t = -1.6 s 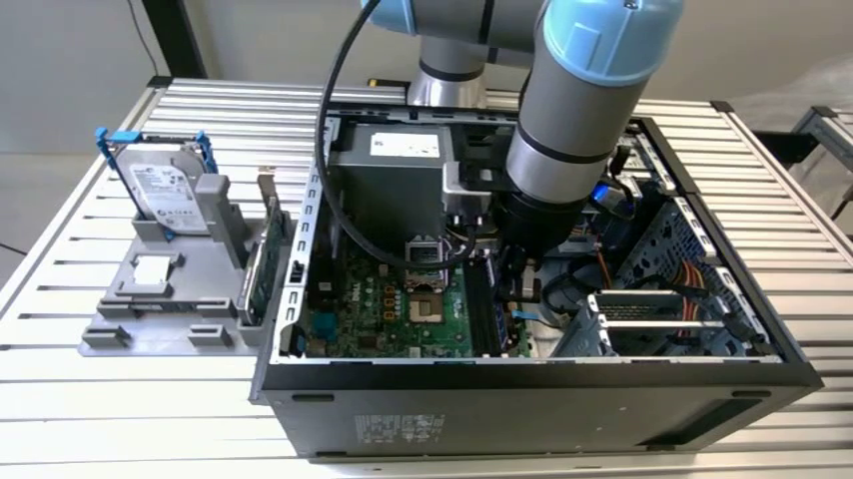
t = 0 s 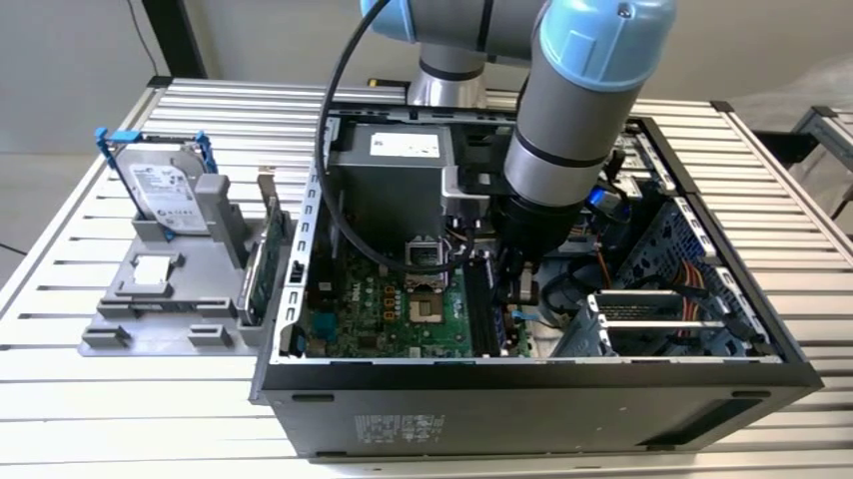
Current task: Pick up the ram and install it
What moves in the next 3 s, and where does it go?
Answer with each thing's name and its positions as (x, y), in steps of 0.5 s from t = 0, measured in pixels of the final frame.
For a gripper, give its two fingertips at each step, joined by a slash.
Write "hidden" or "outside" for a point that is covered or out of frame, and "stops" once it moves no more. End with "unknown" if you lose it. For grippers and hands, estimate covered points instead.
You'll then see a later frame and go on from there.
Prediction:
gripper: (499, 302)/(499, 302) (499, 302)/(499, 302) (500, 300)/(500, 300) (503, 290)/(503, 290) (507, 278)/(507, 278) (512, 265)/(512, 265) (517, 252)/(517, 252)

